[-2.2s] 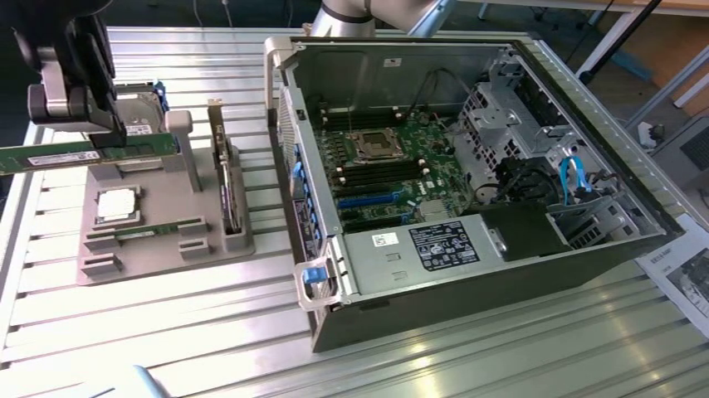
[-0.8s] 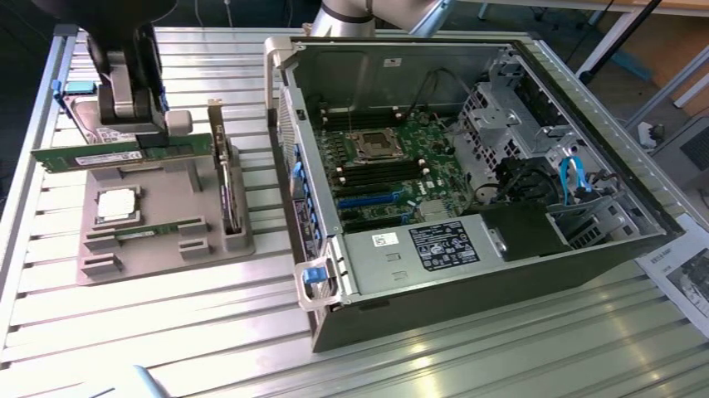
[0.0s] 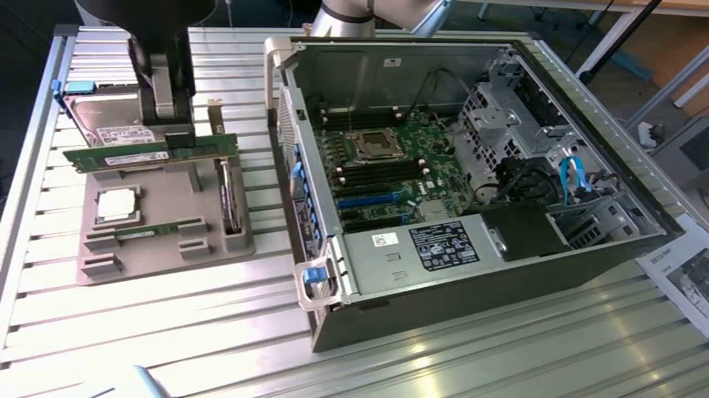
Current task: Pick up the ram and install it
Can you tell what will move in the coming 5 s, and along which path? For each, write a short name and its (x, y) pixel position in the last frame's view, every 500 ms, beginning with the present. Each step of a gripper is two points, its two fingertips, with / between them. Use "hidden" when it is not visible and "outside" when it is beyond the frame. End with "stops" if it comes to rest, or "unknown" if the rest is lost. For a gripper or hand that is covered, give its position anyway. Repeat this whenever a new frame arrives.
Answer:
green RAM stick: (153, 153) (169, 153) (189, 153) (211, 155) (234, 155) (254, 155) (272, 156) (291, 156) (311, 156) (332, 156) (352, 156)
black two-finger gripper: (181, 146)/(181, 140) (198, 147)/(198, 141) (217, 147)/(217, 142) (239, 148)/(239, 142) (261, 149)/(261, 143) (281, 149)/(280, 144) (300, 149)/(298, 144) (318, 149)/(317, 144) (338, 149)/(337, 144) (357, 150)/(356, 145) (377, 151)/(376, 145)

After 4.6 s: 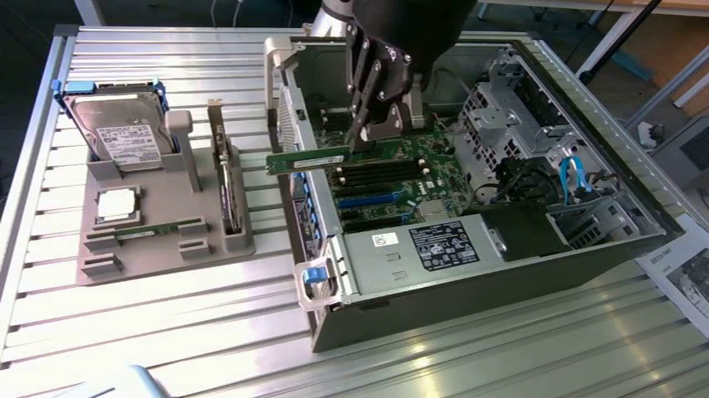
green RAM stick: (336, 156) (356, 157) (374, 157) (390, 157) (406, 157) (421, 157) (437, 157) (448, 157) (458, 157) stops
black two-finger gripper: (361, 150)/(360, 145) (381, 151)/(380, 146) (400, 152)/(399, 146) (416, 152)/(415, 146) (432, 152)/(431, 147) (448, 152)/(447, 147) (463, 153)/(462, 147) (475, 152)/(474, 147) (485, 152)/(484, 146) stops

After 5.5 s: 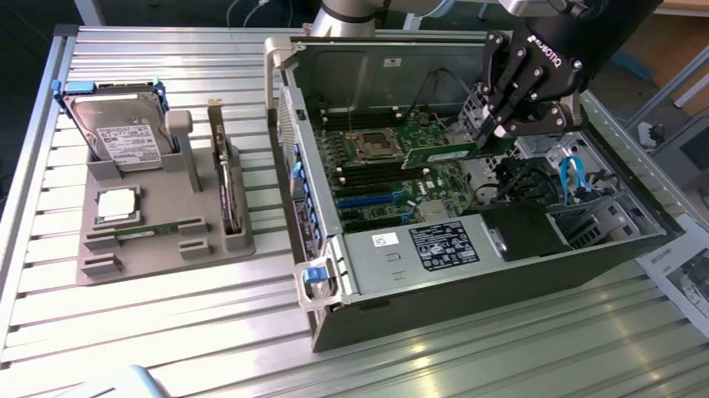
green RAM stick: (459, 150) (455, 145) (451, 139) (448, 134) (444, 129) (440, 121) (433, 112) (429, 106) (425, 100) stops
black two-finger gripper: (485, 146)/(484, 140) (480, 140)/(479, 134) (475, 134)/(474, 128) (471, 129)/(470, 123) (467, 123)/(465, 118) (462, 116)/(461, 110) (456, 107)/(455, 101) (451, 99)/(450, 95) (447, 94)/(446, 89) stops

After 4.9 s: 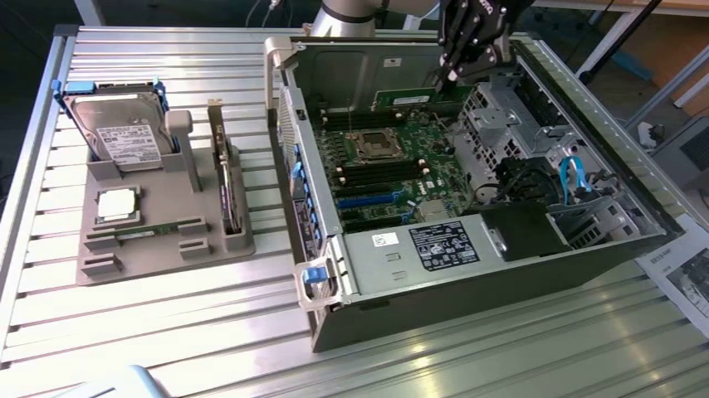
green RAM stick: (423, 96) (423, 97) (422, 97) (422, 98) (421, 99) (421, 99) (419, 100) (416, 100) (413, 103) (410, 106) (408, 112)
black two-finger gripper: (444, 91)/(443, 86) (444, 91)/(443, 87) (443, 92)/(442, 87) (443, 92)/(442, 88) (443, 93)/(442, 89) (442, 94)/(441, 89) (440, 95)/(439, 90) (436, 96)/(435, 91) (433, 98)/(432, 94) (430, 102)/(429, 98) (427, 107)/(426, 103)

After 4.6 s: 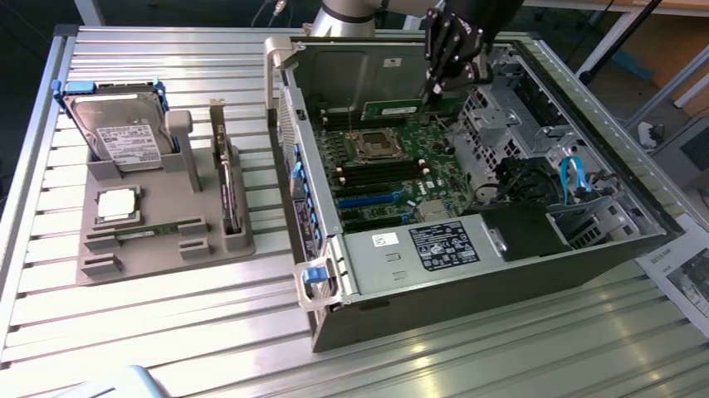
green RAM stick: (410, 107) (408, 113) (405, 118) (402, 124) (400, 129) (397, 135) (395, 142) (393, 147) (391, 153) (389, 158) (387, 161)
black two-finger gripper: (430, 103)/(429, 98) (427, 108)/(425, 104) (424, 114)/(423, 110) (421, 121)/(420, 116) (419, 126)/(417, 122) (416, 132)/(415, 128) (413, 138)/(412, 134) (410, 144)/(409, 140) (407, 150)/(406, 146) (406, 154)/(405, 150) (405, 158)/(403, 153)

